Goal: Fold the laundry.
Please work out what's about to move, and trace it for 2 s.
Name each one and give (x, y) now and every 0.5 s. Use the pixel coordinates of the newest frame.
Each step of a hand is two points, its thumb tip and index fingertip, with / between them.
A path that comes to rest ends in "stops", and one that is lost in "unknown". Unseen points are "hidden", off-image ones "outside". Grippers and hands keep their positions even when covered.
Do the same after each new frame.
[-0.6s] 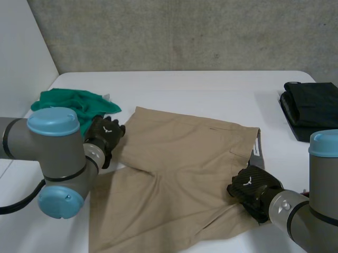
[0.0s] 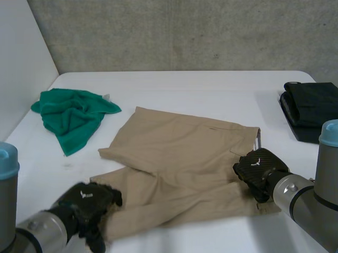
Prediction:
khaki shorts: (180, 171) (185, 154) (189, 141) stops
left robot hand: (100, 249)/(119, 203) (119, 171)/(131, 143) (135, 113)/(141, 93) (132, 130)/(141, 85) (133, 143)/(141, 95)
right robot hand: (261, 199)/(236, 169) (252, 155)/(237, 132) (246, 128)/(239, 107) (256, 167)/(244, 128) (254, 165)/(247, 146)

